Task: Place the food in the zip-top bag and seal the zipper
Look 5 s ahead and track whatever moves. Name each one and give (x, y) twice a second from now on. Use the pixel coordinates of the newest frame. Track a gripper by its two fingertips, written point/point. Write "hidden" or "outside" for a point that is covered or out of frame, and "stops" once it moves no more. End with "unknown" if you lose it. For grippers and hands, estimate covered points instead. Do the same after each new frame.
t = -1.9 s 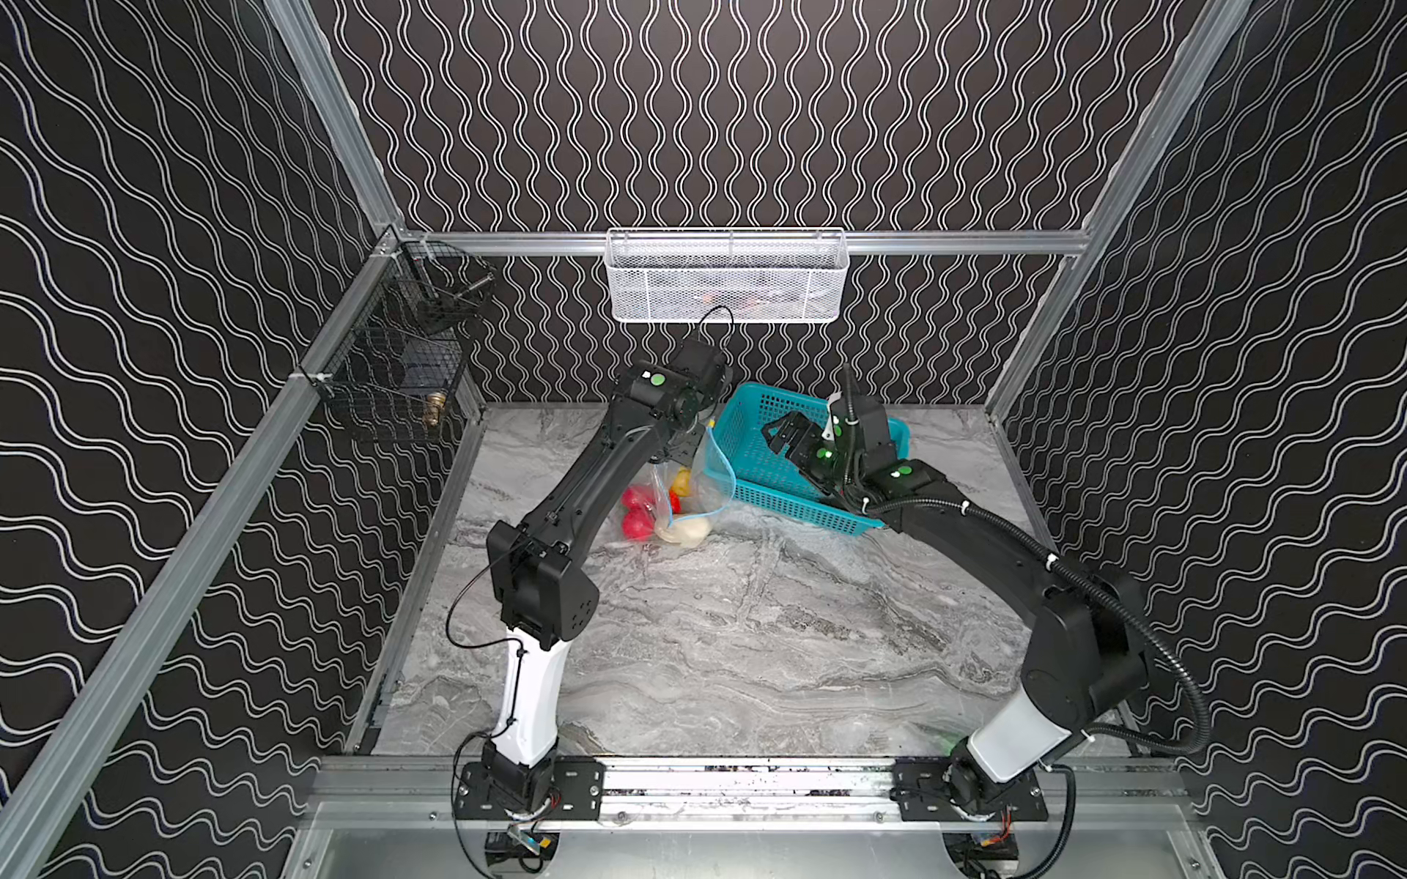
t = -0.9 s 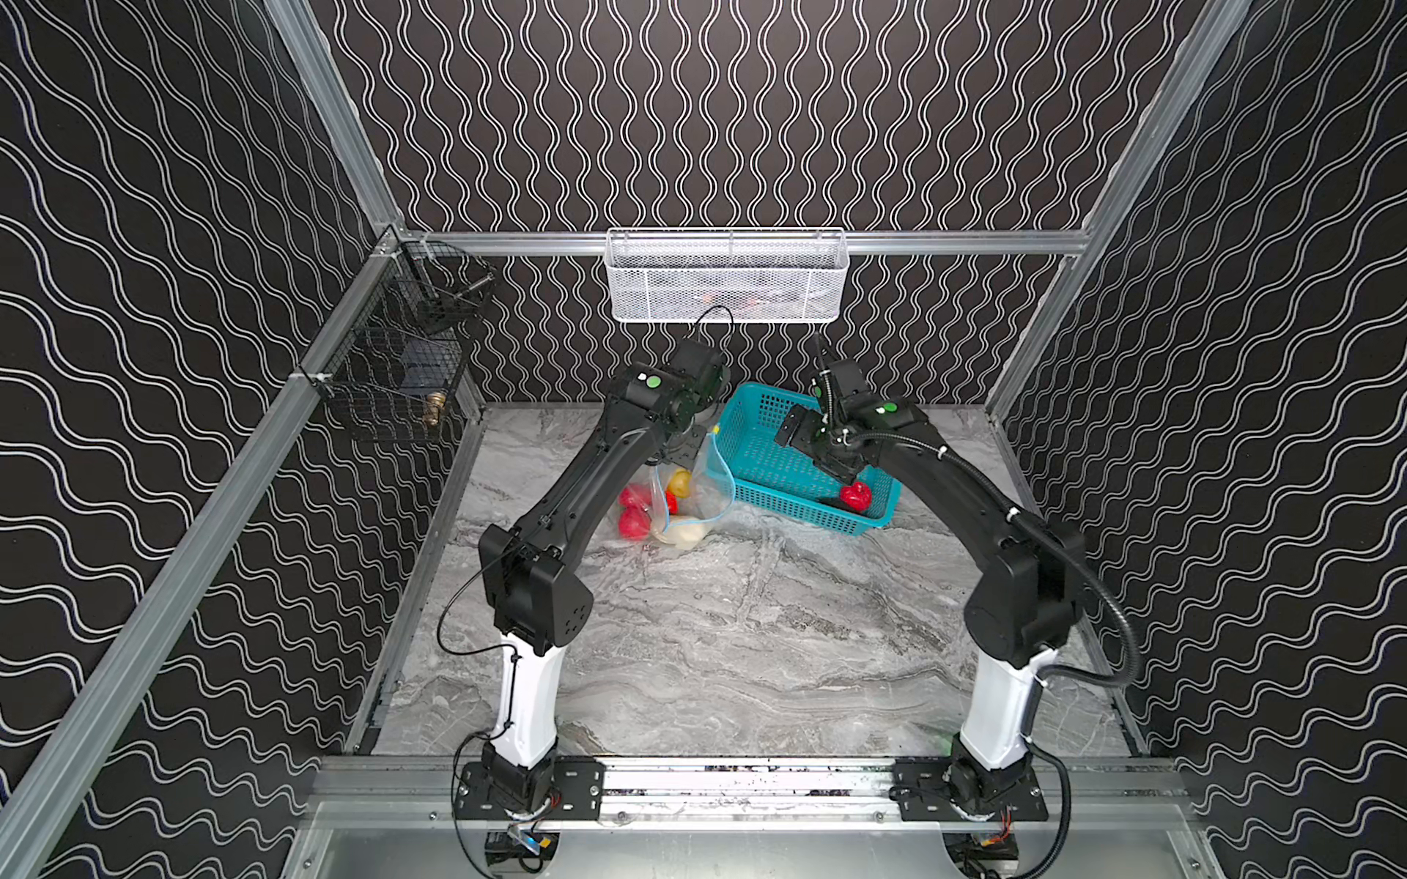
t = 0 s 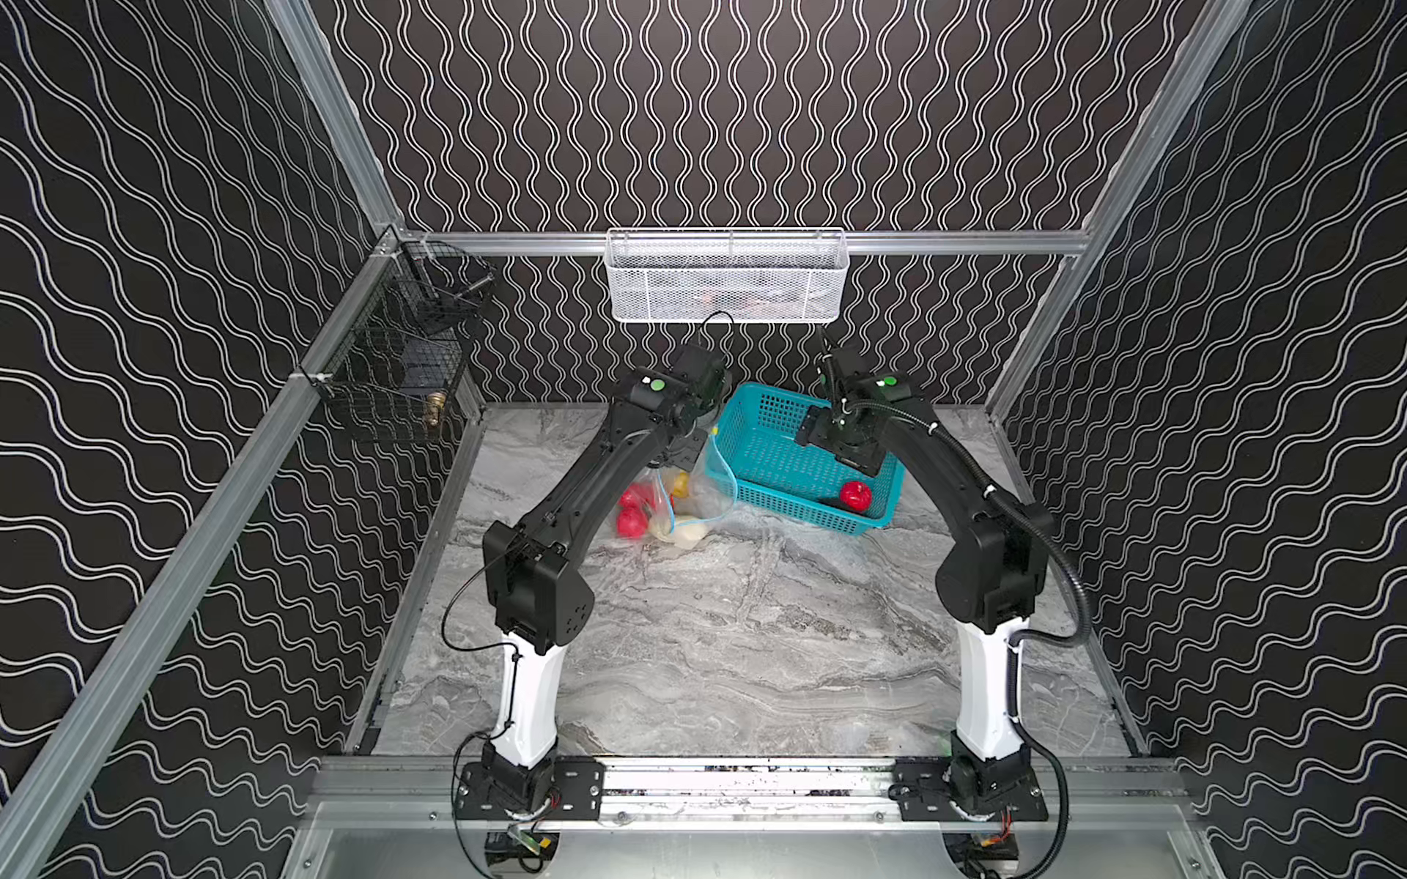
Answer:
red tomato: (855, 497) (855, 497) (855, 497) (850, 497) (846, 495) (843, 493) (836, 490) (831, 478) (830, 469) stops
right gripper: (800, 442)/(849, 464) (807, 456)/(855, 474) (813, 470)/(862, 483) (818, 484)/(867, 494) (820, 491)/(866, 500) (821, 491)/(860, 500) (818, 484)/(849, 497) (815, 471)/(844, 487) (816, 461)/(842, 479) stops

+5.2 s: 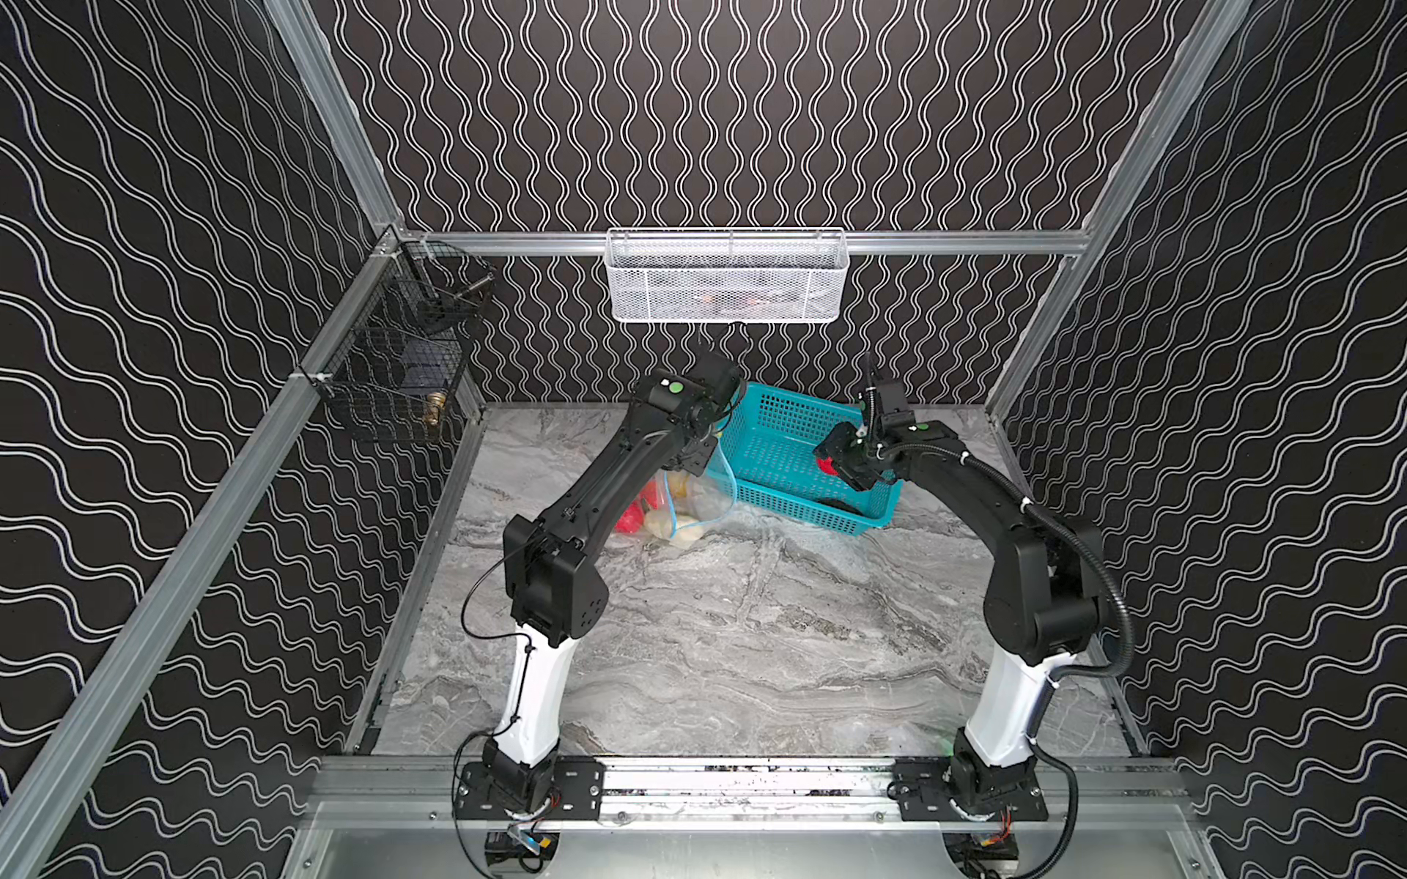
red tomato: (831, 461) (812, 455) (791, 449) (769, 448) (741, 457) (718, 470) (697, 483) (671, 490) stops
right gripper: (818, 450)/(840, 475) (798, 444)/(818, 468) (776, 438)/(794, 460) (756, 437)/(773, 459) (729, 446)/(746, 468) (706, 459)/(722, 480) (684, 472)/(701, 492) (675, 466)/(697, 492) (688, 464)/(710, 488) (705, 466)/(727, 449) (722, 433)/(744, 411)

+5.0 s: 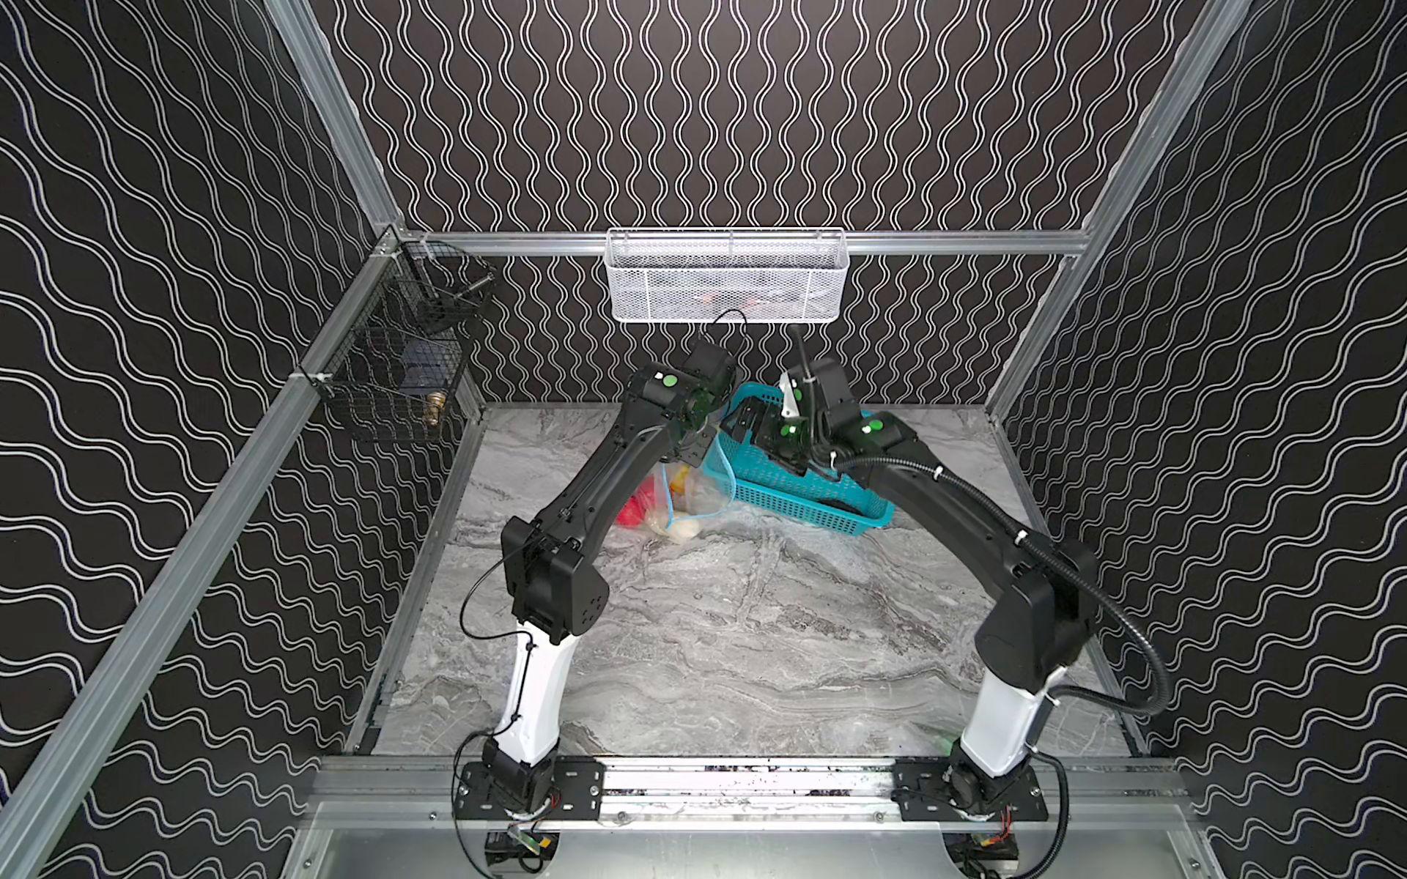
right gripper: (723, 431)/(745, 409) (737, 431)/(765, 424) (753, 437)/(789, 444) (758, 452)/(791, 450) (763, 464)/(785, 455) (761, 475)/(781, 461) (757, 483)/(779, 467) (752, 491)/(775, 477) (743, 499)/(767, 486) (767, 475)/(802, 470) (791, 483)/(838, 478)

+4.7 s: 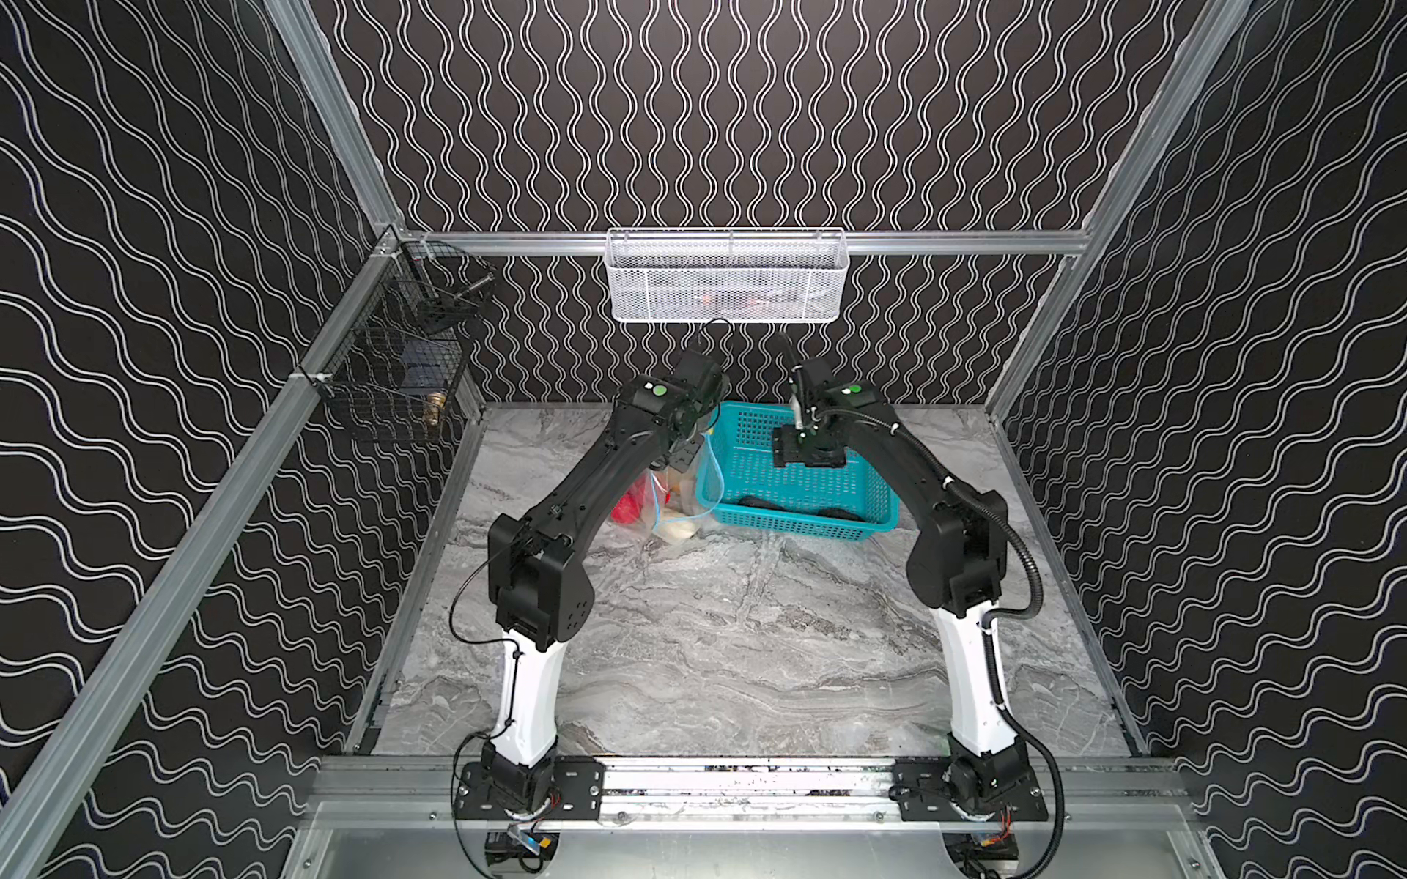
slender dark eggplant: (761, 503) (761, 503) (763, 505) (766, 508) (767, 512) (767, 512) (769, 512) (772, 509) (774, 492) (777, 476) (773, 459)
right gripper: (778, 464)/(820, 461) (798, 492)/(846, 486) (808, 503)/(859, 505) (812, 509)/(858, 510) (802, 494)/(838, 490) (770, 496)/(799, 487) (755, 506)/(776, 496) (765, 507)/(781, 501) (768, 481)/(781, 477) (770, 455)/(782, 454) (767, 432)/(779, 433)

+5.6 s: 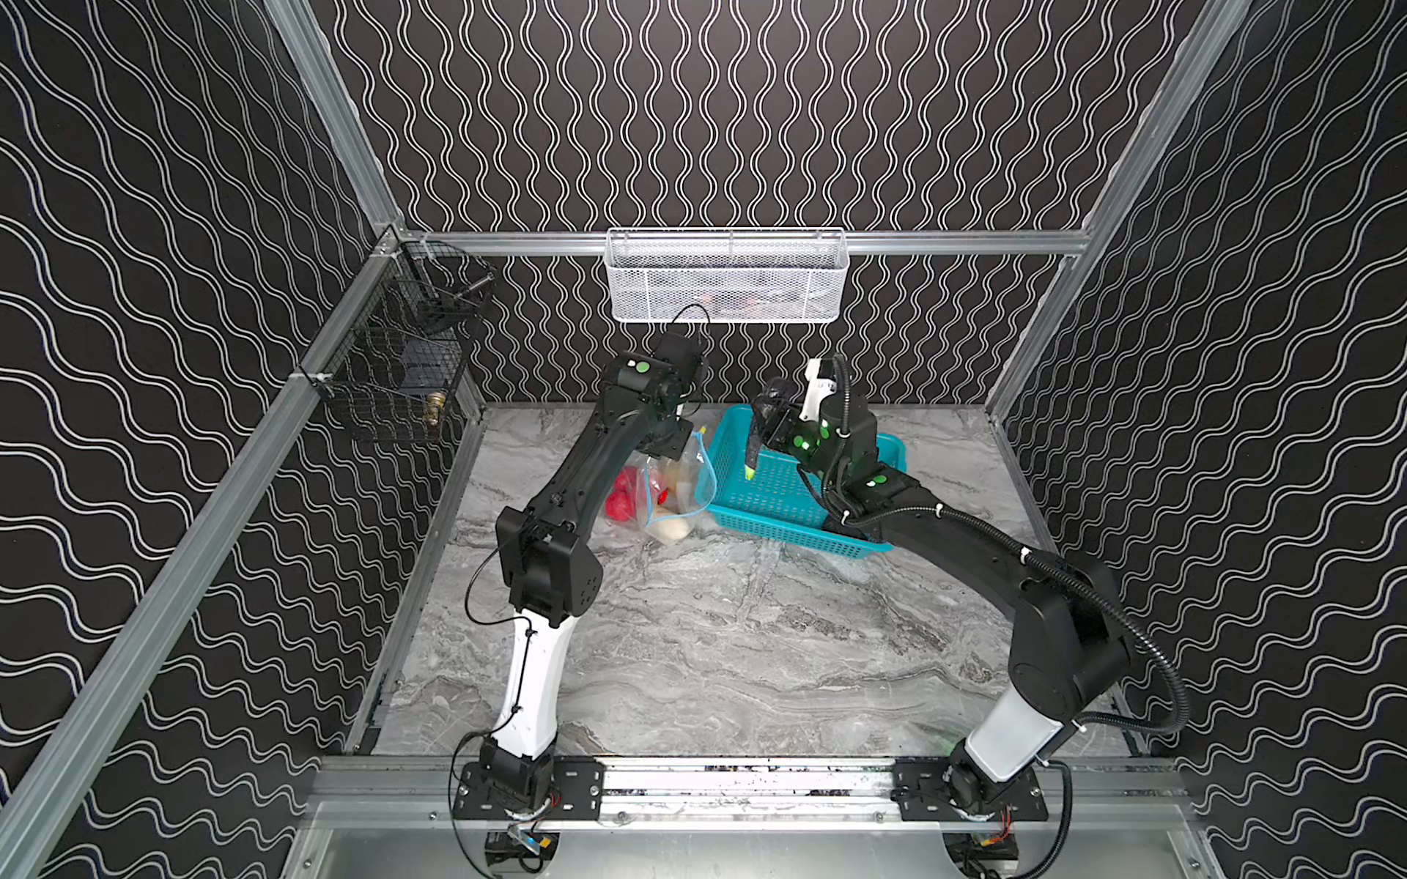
slender dark eggplant: (756, 439) (721, 437) (688, 444) (668, 464) (656, 478) (652, 484) stops
cream oval food: (671, 527) (666, 523) (657, 520) (645, 518) stops
right gripper: (754, 411)/(767, 413) (721, 411)/(734, 415) (689, 423)/(702, 427) (666, 448)/(679, 453) (645, 461)/(660, 470) (638, 460)/(653, 479) (649, 454)/(667, 477) (668, 450)/(694, 467) (711, 450)/(742, 458) (769, 470)/(808, 473) (800, 498)/(849, 495)

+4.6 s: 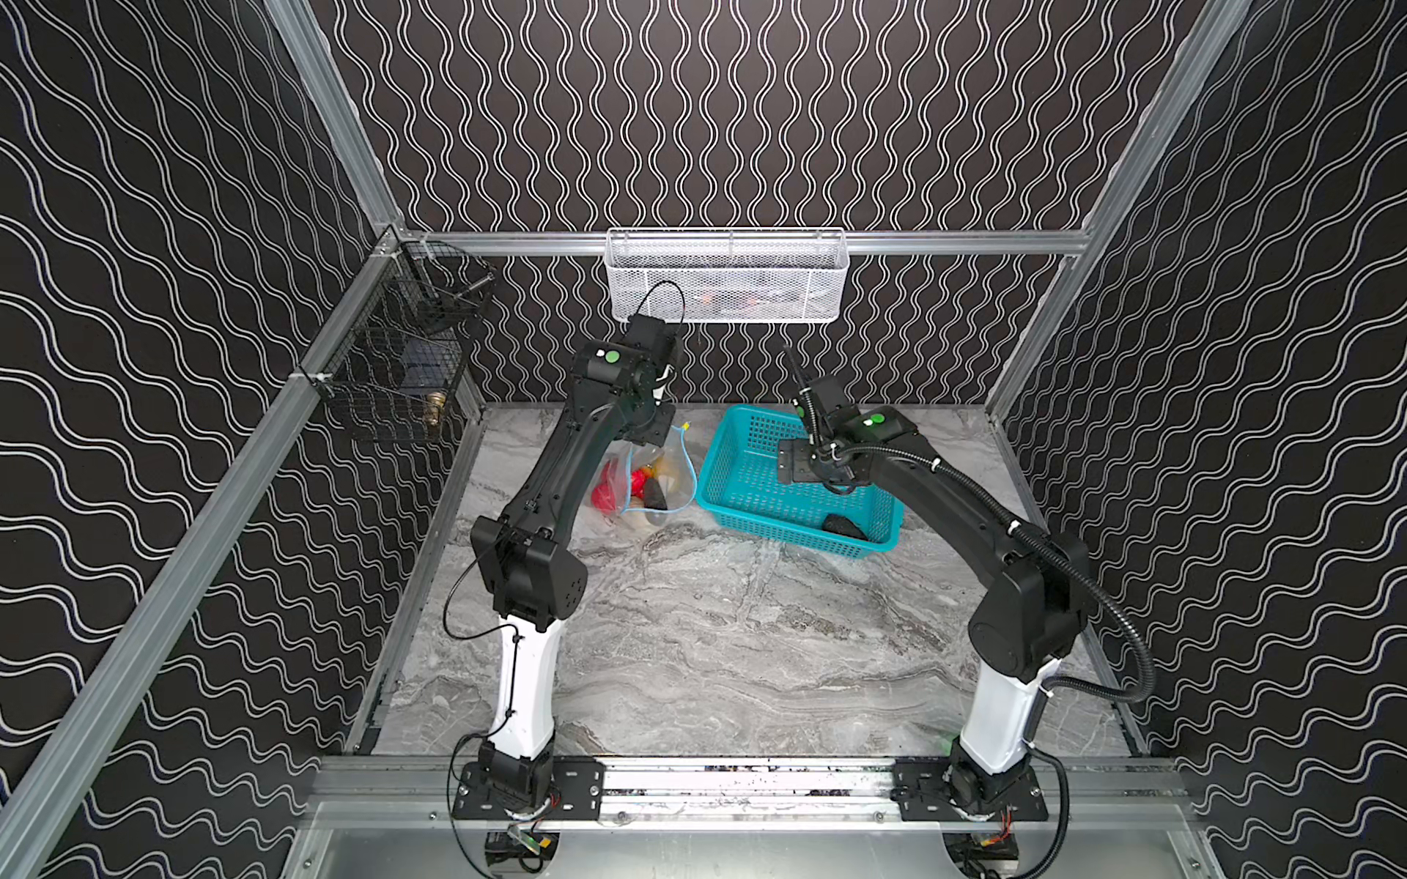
dark oval avocado: (844, 527) (844, 527) (844, 527) (847, 532) (851, 538) (836, 530) (827, 503) (831, 481) (820, 470) (809, 458) (787, 450)
right gripper: (783, 477)/(824, 479) (805, 503)/(855, 499) (824, 516)/(873, 503) (826, 530)/(870, 524) (835, 538)/(868, 536) (824, 525)/(851, 525) (818, 497)/(842, 499) (822, 473)/(846, 483) (813, 459)/(834, 476) (804, 445)/(821, 469) (783, 437)/(798, 466)

